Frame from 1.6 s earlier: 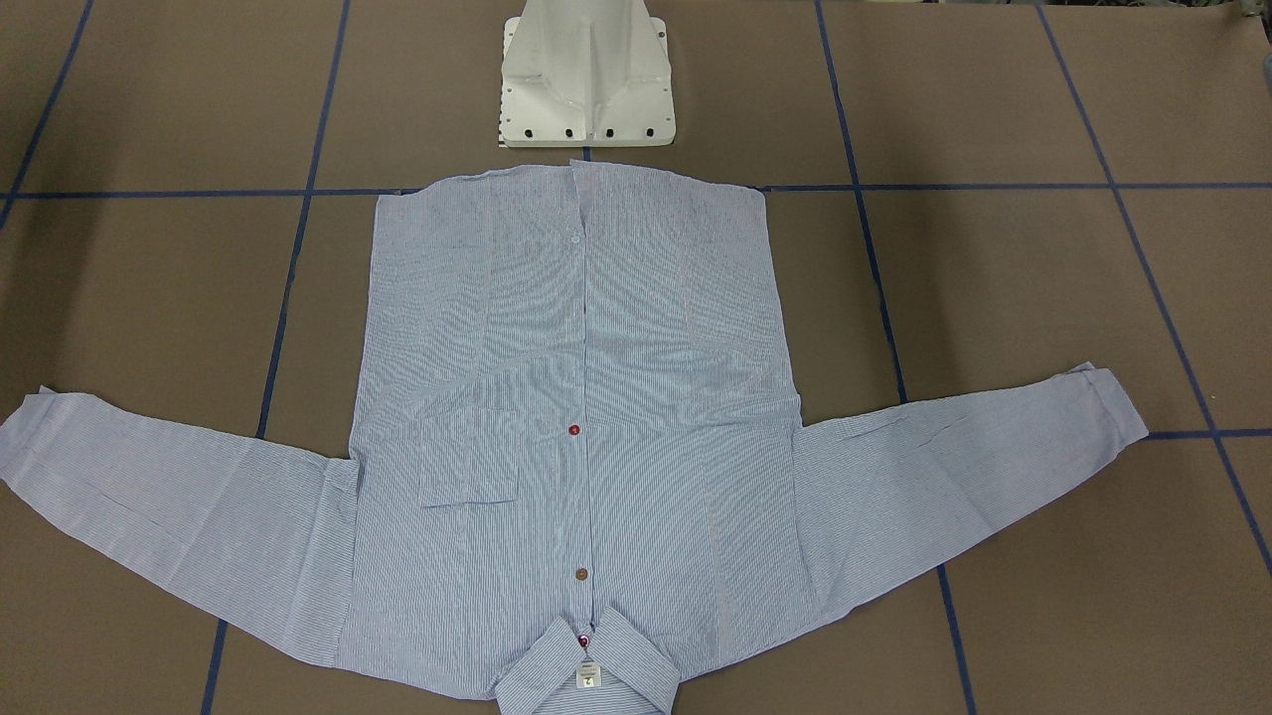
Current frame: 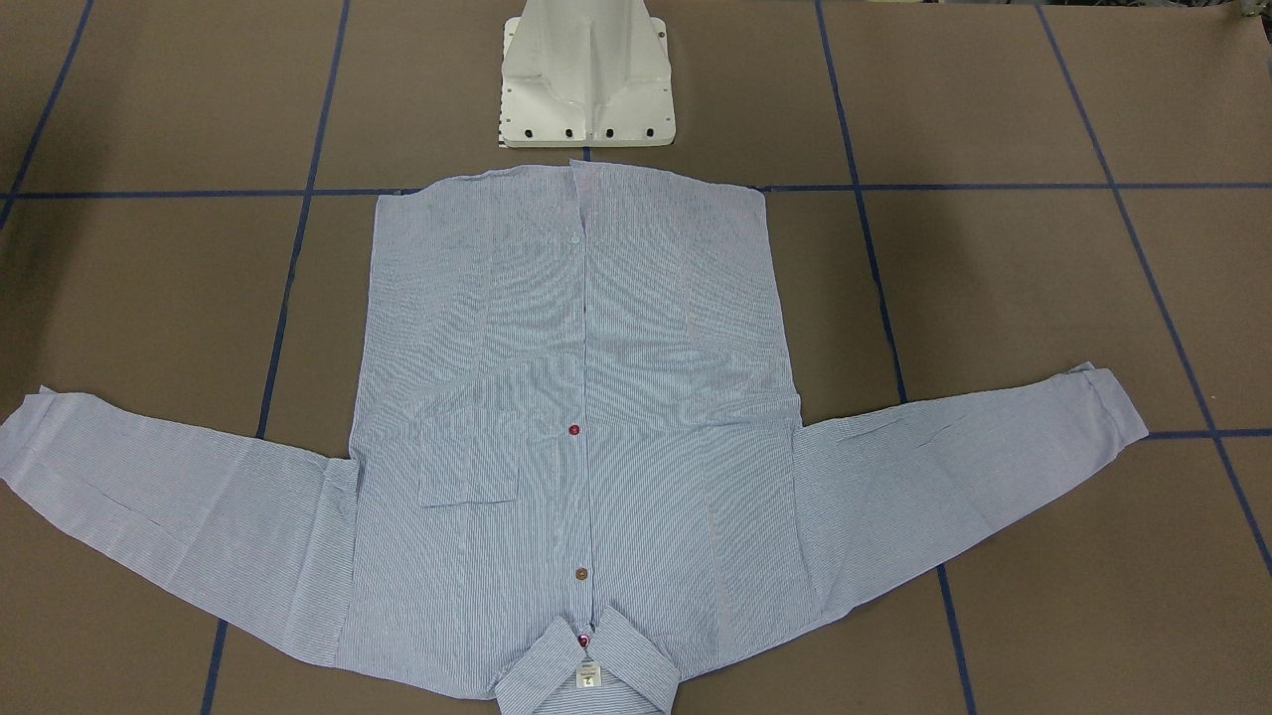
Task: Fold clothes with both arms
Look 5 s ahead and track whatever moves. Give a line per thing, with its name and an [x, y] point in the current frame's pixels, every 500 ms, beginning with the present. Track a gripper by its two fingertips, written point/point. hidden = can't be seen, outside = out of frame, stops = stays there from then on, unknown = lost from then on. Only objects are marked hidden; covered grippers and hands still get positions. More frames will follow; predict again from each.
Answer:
light blue striped shirt: [570, 449] [570, 449] [570, 449] [570, 449] [570, 449] [570, 449] [570, 449] [570, 449] [572, 449] [589, 447] [607, 446]
robot's right gripper: outside outside [33, 391]/outside [42, 404]/outside [53, 400]/outside [46, 401]/[18, 403] [37, 401]/[26, 402] [35, 401]/[35, 401] [69, 388]/[69, 388] [183, 391]/[182, 392] [375, 400]/[374, 401]

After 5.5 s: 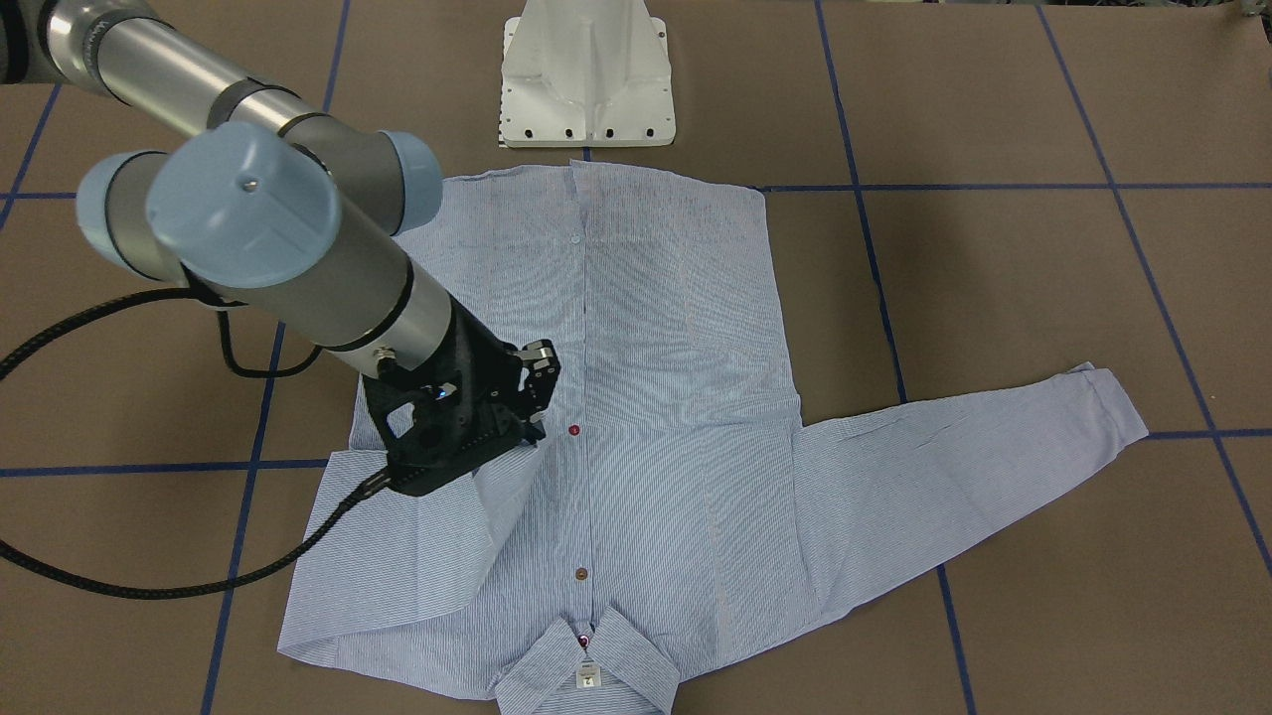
robot's left gripper: outside outside outside outside outside outside outside outside/[1249, 370] [1224, 382]/[1171, 386] [1158, 387]/[1117, 397] [1136, 393]/[1108, 401]
robot's right gripper: [535, 433]/[534, 433] [602, 431]/[601, 431] [636, 423]/[636, 423] [663, 408]/[662, 408] [671, 415]/[671, 415] [714, 416]/[690, 430] [761, 391]/[692, 424] [737, 361]/[654, 383] [586, 368]/[496, 380] [464, 372]/[371, 386] [430, 373]/[337, 388]

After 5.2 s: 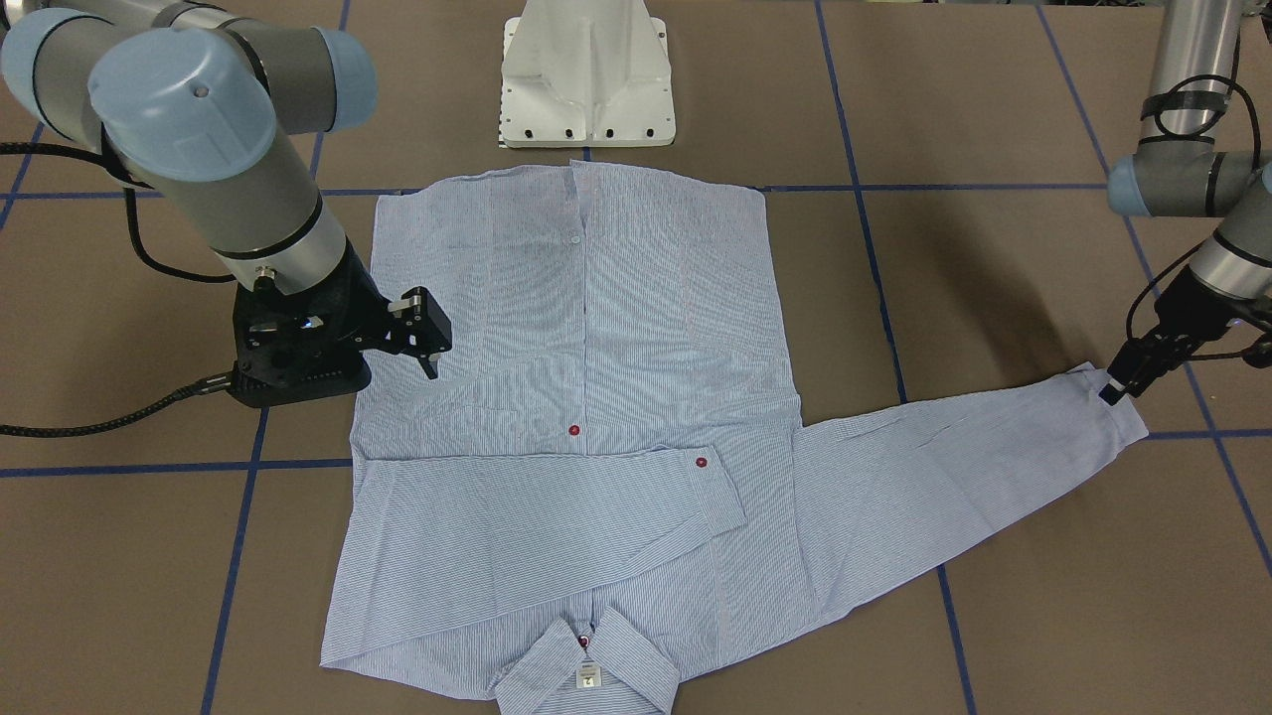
light blue striped shirt: [630, 443] [630, 443] [630, 443] [632, 443] [629, 443] [614, 440] [596, 437] [577, 433] stops
robot's left gripper: [1128, 395]/[1105, 402] [1123, 396]/[1103, 402] [1118, 397]/[1108, 400] [1108, 398]/[1107, 398] [1071, 399]/[1071, 399] [979, 415]/[979, 415] [777, 430]/[776, 430] [608, 431]/[607, 431] [549, 408]/[548, 409] [501, 457]/[500, 457] [439, 434]/[437, 435]
robot's right gripper: [430, 373]/[336, 388] [429, 373]/[336, 388] [429, 373]/[335, 388] [422, 373]/[329, 387] [355, 364]/[262, 380] [245, 359]/[149, 379] [127, 336]/[28, 360] [76, 323]/outside stops

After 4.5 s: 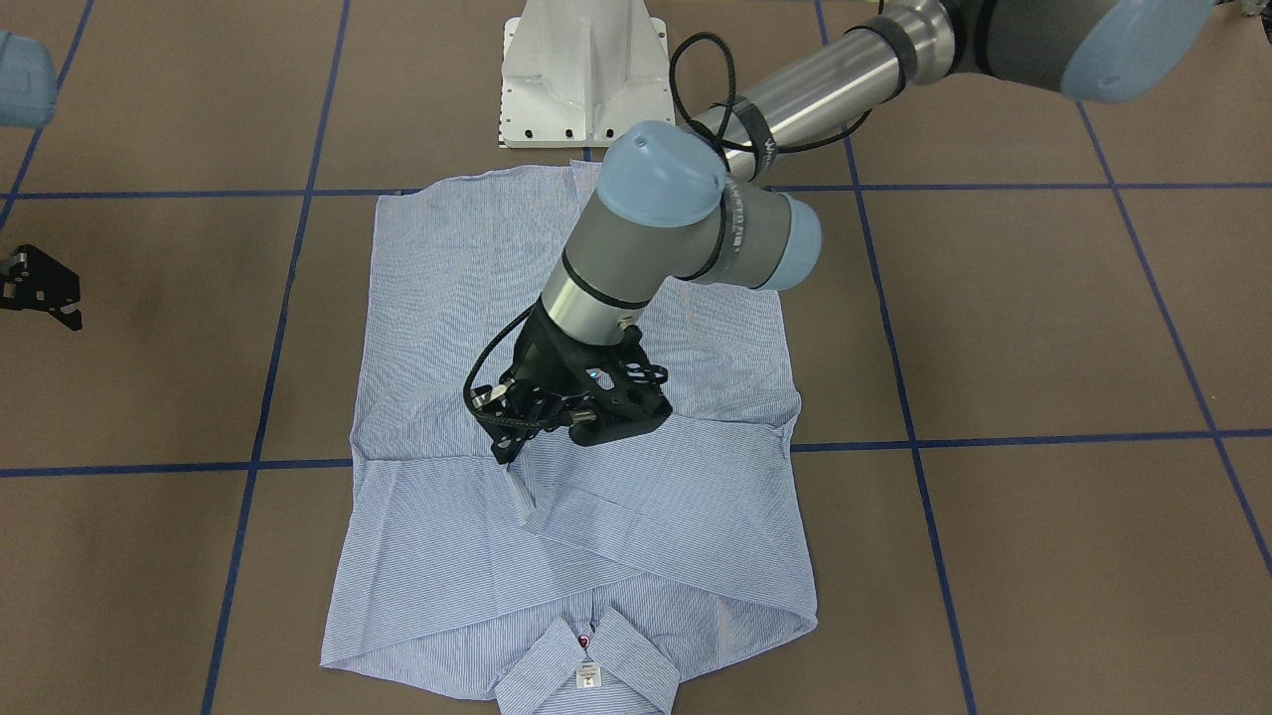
robot's left gripper: [499, 457]/[498, 457] [438, 433]/[435, 433] [444, 409]/[377, 410] [555, 364]/[482, 364] [698, 314]/[628, 308] [774, 289]/[706, 283] stops
robot's right gripper: [73, 323]/outside [73, 324]/outside [81, 321]/outside [139, 309]/[51, 327] [291, 258]/[217, 267] [391, 220]/[325, 224] [409, 206]/[348, 208] [411, 209]/[354, 211] [411, 206]/[364, 207] stops

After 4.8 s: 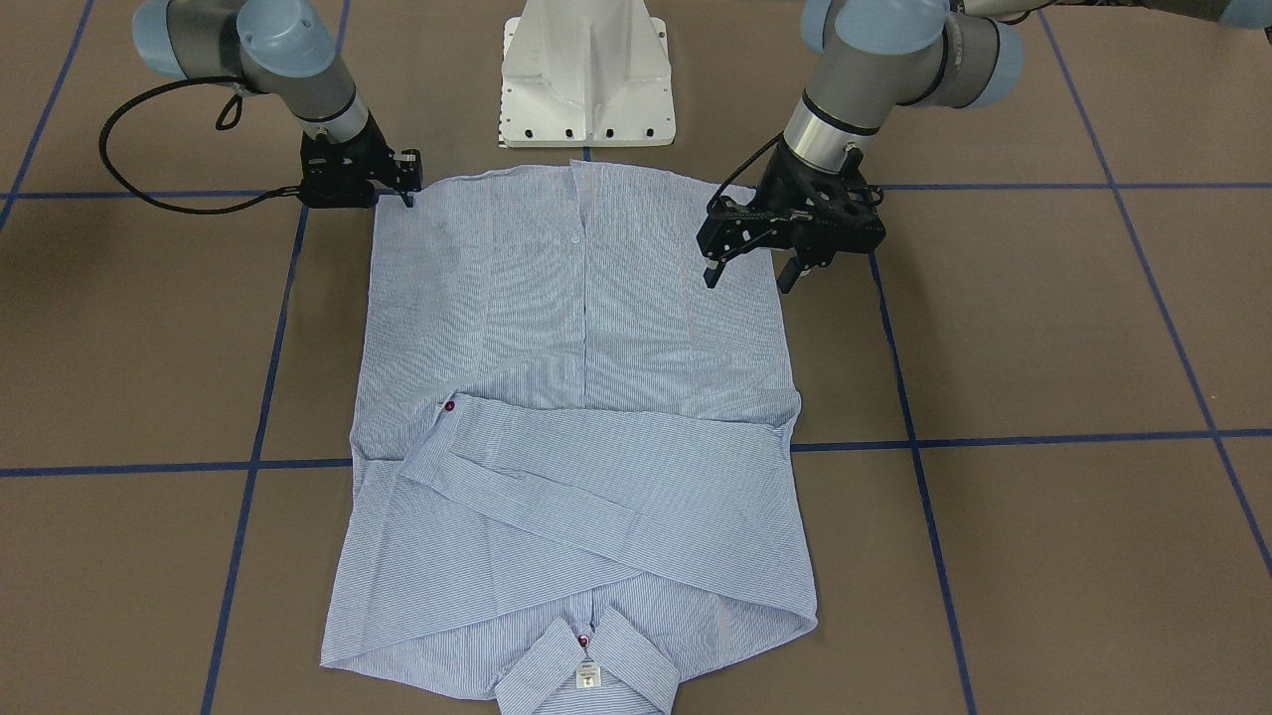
robot's left gripper: [778, 292]/[710, 286] [778, 293]/[711, 287] [779, 293]/[711, 288] [781, 296]/[713, 291] [784, 298]/[716, 293] [788, 283]/[725, 284] [757, 223]/[705, 231] [759, 196]/[710, 206] [764, 191]/[717, 202] stops
robot's right gripper: [408, 206]/[368, 207] [405, 208]/[369, 209] [401, 209]/[370, 210] [387, 209]/[385, 209] [390, 204]/[389, 204] [394, 198]/[393, 198] [401, 186]/[399, 186] stops

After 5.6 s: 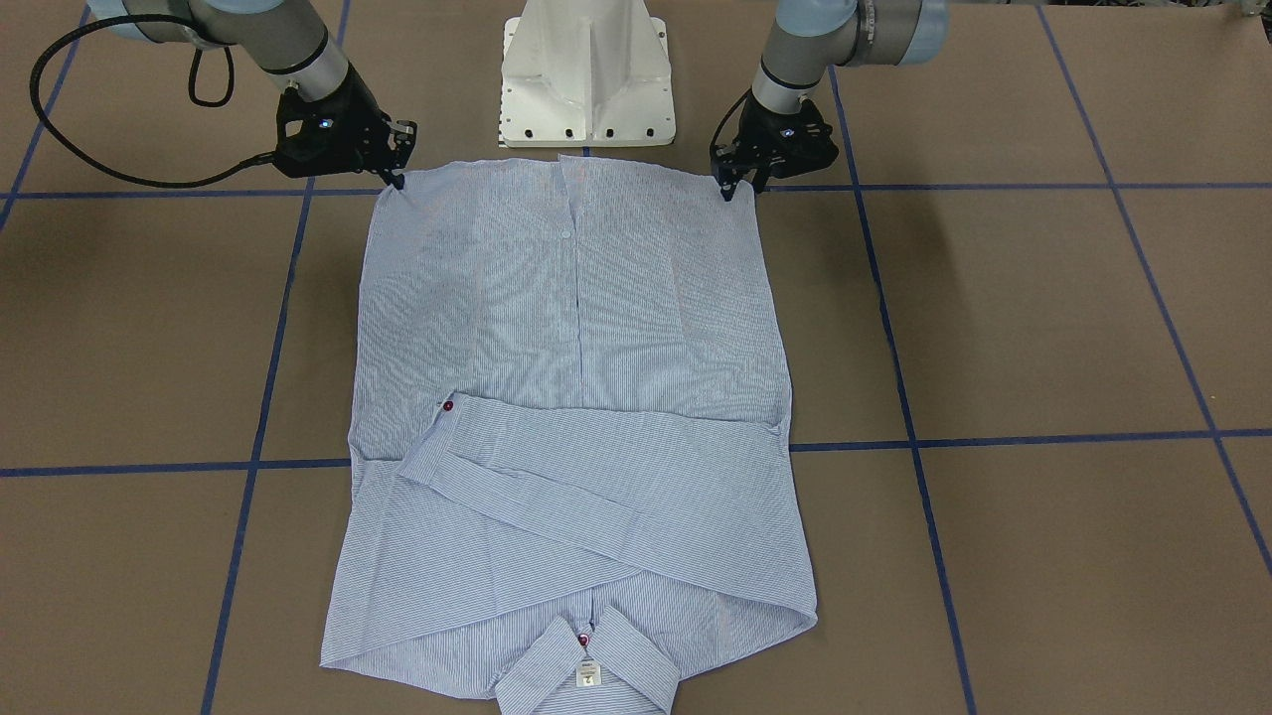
light blue striped shirt: [572, 429] [572, 429] [573, 424] [576, 410] [580, 395] [580, 395] [580, 398] [582, 386] [582, 356] [582, 324] [582, 306]
robot's left gripper: [752, 193]/[725, 199] [738, 194]/[737, 194] [736, 184]/[735, 184] [744, 147]/[743, 147] [751, 137]/[750, 137] [759, 139]/[758, 140] [752, 136]/[751, 136] [744, 114]/[743, 114] [734, 70]/[733, 70] [732, 32]/[731, 32] [734, 55]/[733, 55]
robot's right gripper: [399, 188]/[398, 188] [398, 188]/[397, 188] [397, 189]/[396, 190] [374, 188]/[373, 188] [365, 168]/[363, 168] [361, 173]/[360, 173] [363, 174]/[362, 174] [364, 152]/[363, 152] [373, 87]/[372, 87] [371, 60]/[370, 61] [370, 97]/[369, 97]

